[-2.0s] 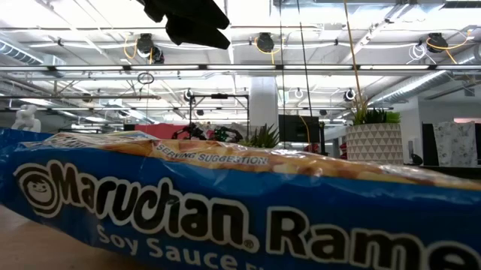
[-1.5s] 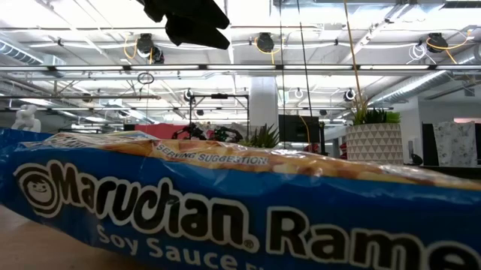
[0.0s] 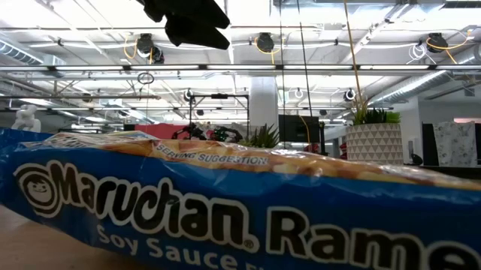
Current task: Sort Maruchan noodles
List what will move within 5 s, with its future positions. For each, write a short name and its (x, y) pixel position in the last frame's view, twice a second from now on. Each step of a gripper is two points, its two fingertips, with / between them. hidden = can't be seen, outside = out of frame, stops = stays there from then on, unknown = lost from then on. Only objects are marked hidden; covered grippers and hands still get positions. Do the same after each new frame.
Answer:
blue soy sauce ramen packet: (252, 206) (252, 206) (252, 206) (254, 207) (261, 201) (269, 171) (276, 120) (281, 79) (282, 68) stops
robot's left gripper: (229, 46)/(228, 27) (207, 68)/(205, 46) (188, 69)/(181, 41) (188, 67)/(181, 41) (190, 67)/(181, 41) (210, 48)/(207, 15) (236, 21)/outside (244, 36)/(254, 14) (253, 44)/(270, 35) (268, 72)/(286, 58) (270, 74)/(283, 64)
robot's right gripper: outside (410, 50)/(404, 64) (404, 136)/(361, 152) (359, 191)/(328, 188) (321, 180)/(317, 179) (299, 76)/(299, 76) (293, 51)/(293, 51) (288, 36)/(288, 36) (291, 26)/(292, 26) stops

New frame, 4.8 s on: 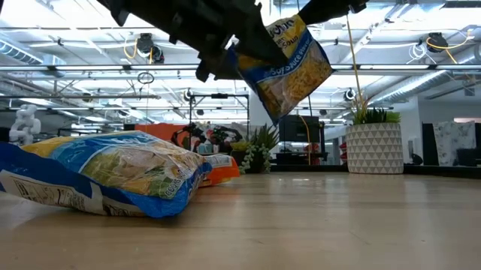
blue soy sauce ramen packet: (281, 66) (282, 70) (282, 70) (278, 74) (265, 86) (235, 87) (194, 64) (160, 70) (146, 90) (136, 116) (132, 129)
robot's left gripper: (268, 76)/(286, 62) (273, 71)/(280, 66) (274, 69)/(280, 66) (274, 69)/(279, 66) (263, 73)/(268, 72) (253, 75)/(255, 75) (201, 56)/(201, 60) (170, 59)/(171, 61) (161, 76)/(162, 78) (144, 104)/(145, 106) (137, 109)/(143, 116)
robot's right gripper: (290, 25)/(290, 25) (289, 25)/(289, 25) (289, 25)/(289, 25) (292, 12)/(293, 13) outside outside outside outside outside stops

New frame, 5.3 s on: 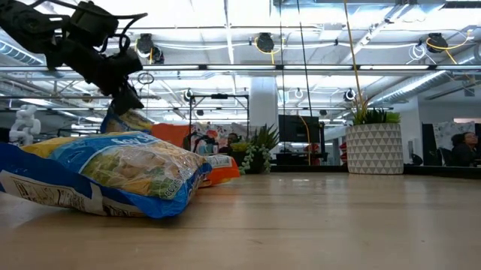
robot's left gripper: (140, 97)/(144, 106) (132, 109)/(137, 112) (107, 122)/(113, 126) (121, 139)/(126, 143) (132, 128)/(137, 130) (148, 91)/(152, 89) (152, 86)/(155, 84) (154, 98)/(157, 95) (159, 137)/(161, 137) (157, 152)/(160, 153) (147, 159)/(152, 159)
robot's right gripper: outside outside outside outside outside outside outside outside/(274, 0) (268, 6)/(271, 12) (269, 17)/(273, 23) (270, 13)/(273, 20)

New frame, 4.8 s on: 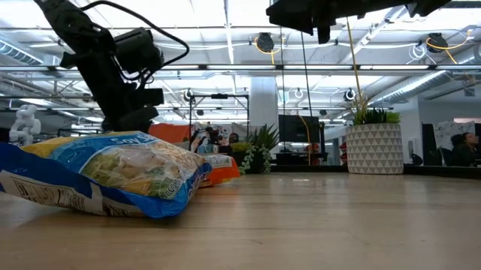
robot's left gripper: (148, 158)/(152, 159) (161, 161)/(166, 162) (163, 157)/(167, 158) (141, 162)/(145, 165) (136, 162)/(141, 165) (165, 152)/(170, 154) (148, 156)/(152, 159) (132, 158)/(136, 161) (118, 161)/(121, 164) (146, 143)/(149, 145) (138, 135)/(139, 137)
robot's right gripper: (270, 11)/(273, 17) (270, 16)/(273, 23) (270, 21)/(274, 28) (271, 29)/(275, 36) (272, 32)/(275, 38) (272, 33)/(275, 39) (272, 34)/(276, 41) (272, 36)/(276, 42) (270, 28)/(273, 34) (264, 37)/(268, 43) (230, 87)/(235, 89)

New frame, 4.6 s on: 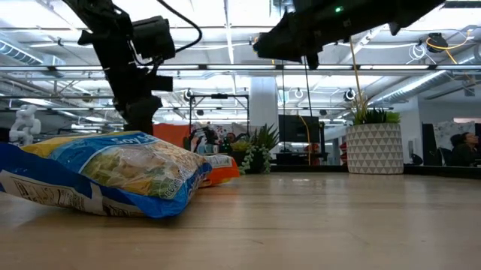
blue soy sauce ramen packet: hidden hidden hidden hidden hidden hidden (188, 146) (207, 109) (226, 71) (231, 48) (227, 43)
robot's left gripper: (150, 140)/(153, 142) (136, 132)/(137, 133) (121, 116)/(122, 115) (117, 116)/(117, 115) (123, 113)/(123, 111) (130, 108)/(132, 108) (135, 104)/(138, 103) (153, 86)/(155, 83) (166, 57)/(164, 47) (167, 56)/(167, 38) (168, 7)/outside
robot's right gripper: (259, 43)/(263, 49) (229, 94)/(234, 97) (218, 134)/(227, 133) (217, 156)/(226, 154) (215, 165)/(222, 163) (215, 161)/(215, 161) (215, 119)/(215, 119) (217, 72)/(217, 72) (222, 26)/(222, 26) outside outside

